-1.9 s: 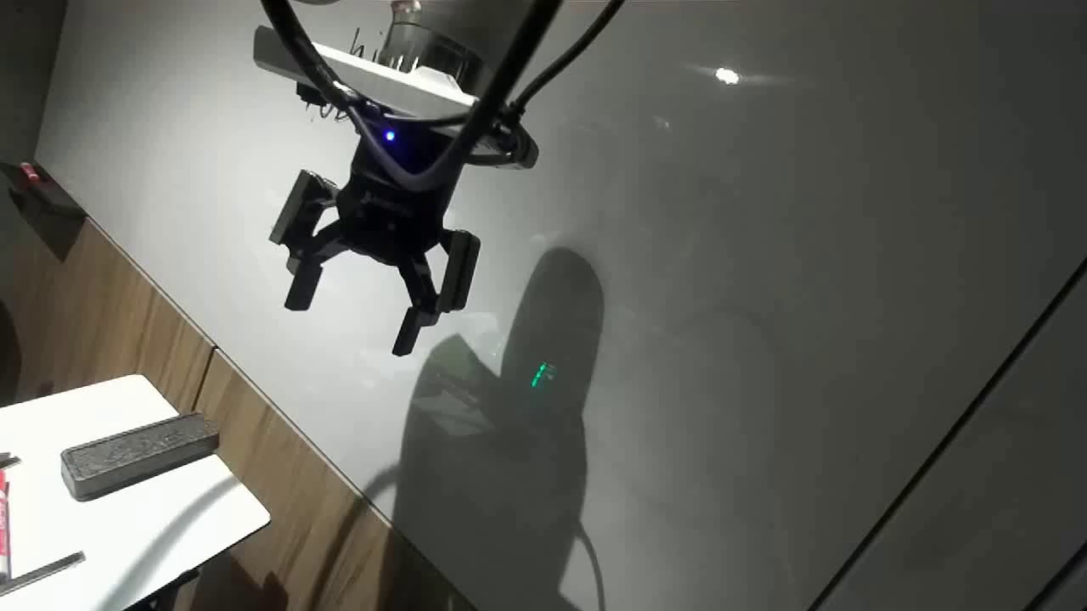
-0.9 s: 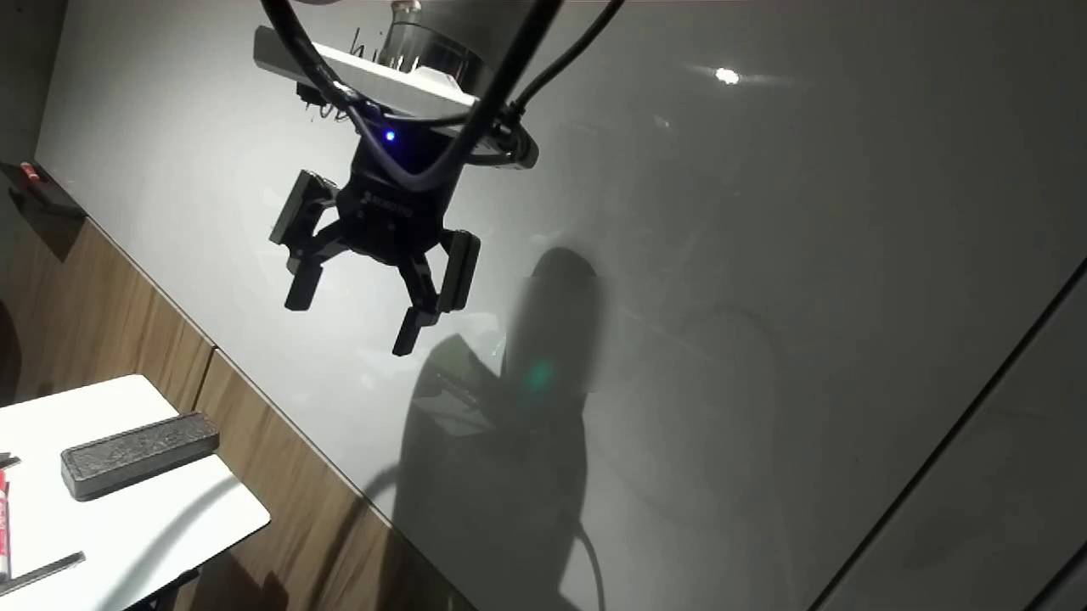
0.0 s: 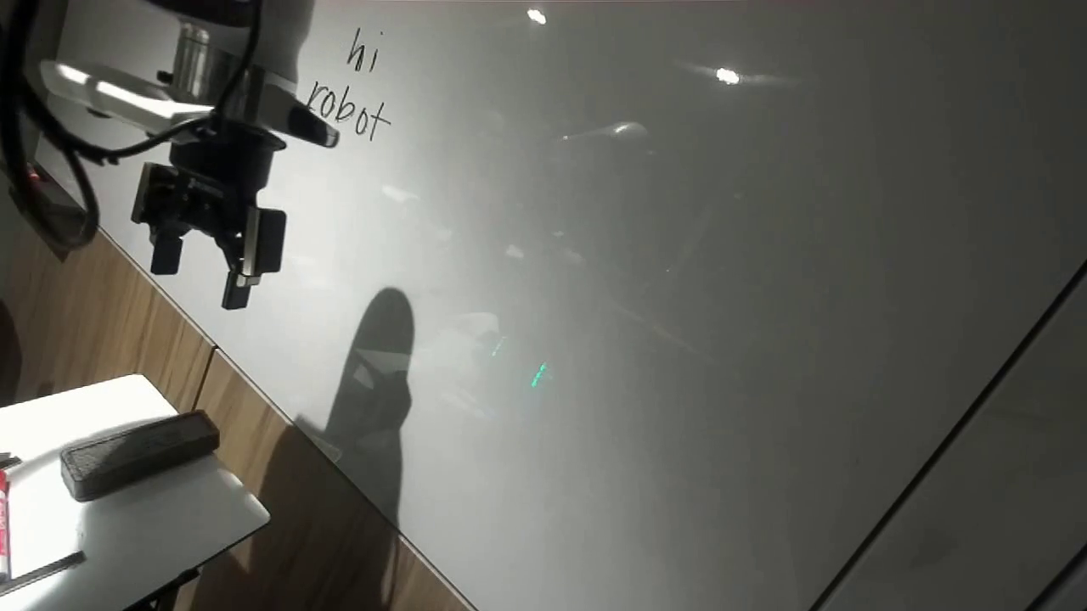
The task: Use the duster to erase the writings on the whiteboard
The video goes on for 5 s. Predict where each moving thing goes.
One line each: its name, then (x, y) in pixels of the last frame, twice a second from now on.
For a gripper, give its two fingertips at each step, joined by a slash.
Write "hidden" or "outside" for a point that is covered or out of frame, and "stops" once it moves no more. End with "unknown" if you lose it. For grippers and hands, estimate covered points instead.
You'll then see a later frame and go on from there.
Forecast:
dark rectangular duster: (141, 455) (141, 455) (141, 455) (141, 455) (141, 455) (145, 452) (178, 367) (239, 223) (304, 157) (348, 123) (362, 82)
gripper: (232, 307)/(167, 277) (221, 358)/(167, 334) (172, 416)/(123, 384) (150, 453)/(103, 416) (167, 466)/(121, 429) (159, 465)/(131, 443) (188, 397)/(158, 377) (256, 223)/(224, 211) (329, 156)/(299, 145) (359, 132)/(330, 122) (375, 91)/(346, 82)

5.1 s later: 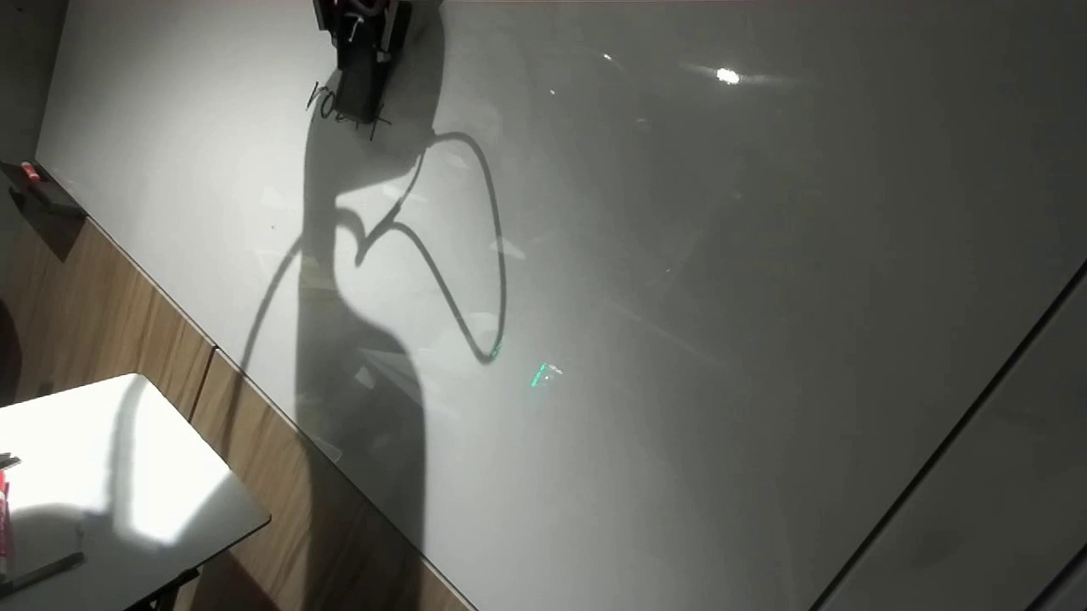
dark rectangular duster: (363, 76) (345, 25) (301, 43) (319, 57) (369, 78) (377, 113) (368, 149) (365, 141) (351, 113) (308, 82) (265, 51)
gripper: (378, 80)/(349, 71) (354, 26)/(324, 16) (312, 50)/(283, 39) (334, 66)/(304, 56) (387, 77)/(357, 70) (390, 122)/(360, 116) (382, 157)/(352, 155) (381, 150)/(351, 149) (368, 119)/(339, 118) (309, 65)/(282, 63) (281, 55)/(253, 53)

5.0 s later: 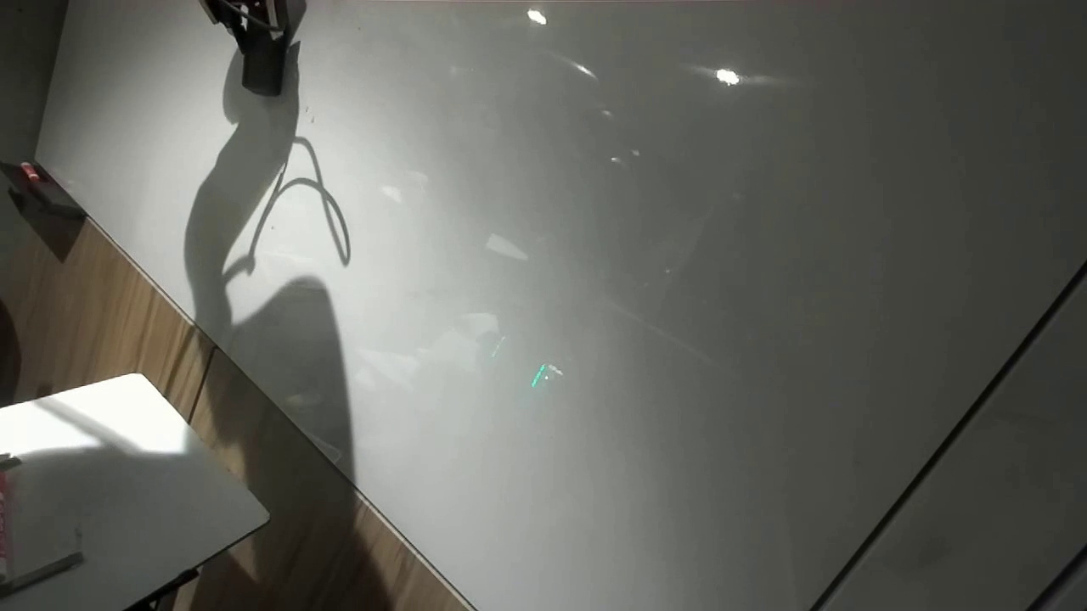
dark rectangular duster: (265, 51) (223, 108) (194, 186) (207, 332) (175, 389) (145, 425) (155, 430) (158, 443) (158, 446) (154, 454) (153, 458)
gripper: (281, 55)/(253, 53) (238, 114)/(206, 110) (213, 194)/(176, 190) (231, 337)/(191, 329) (200, 393)/(159, 382) (169, 430)/(132, 415) (178, 433)/(151, 413) (177, 450)/(153, 428) (178, 450)/(153, 428) (166, 457)/(141, 434) (179, 456)/(137, 420)

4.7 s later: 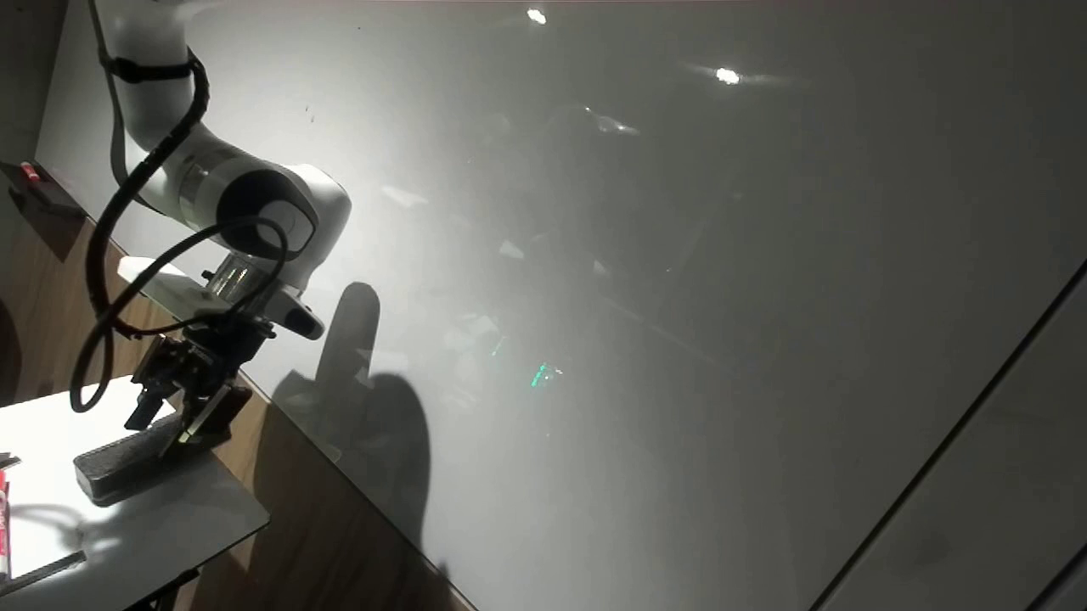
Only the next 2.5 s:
gripper: (167, 460)/(136, 432) (190, 436)/(146, 399) (234, 308)/(177, 282) (251, 227)/(183, 203) stops

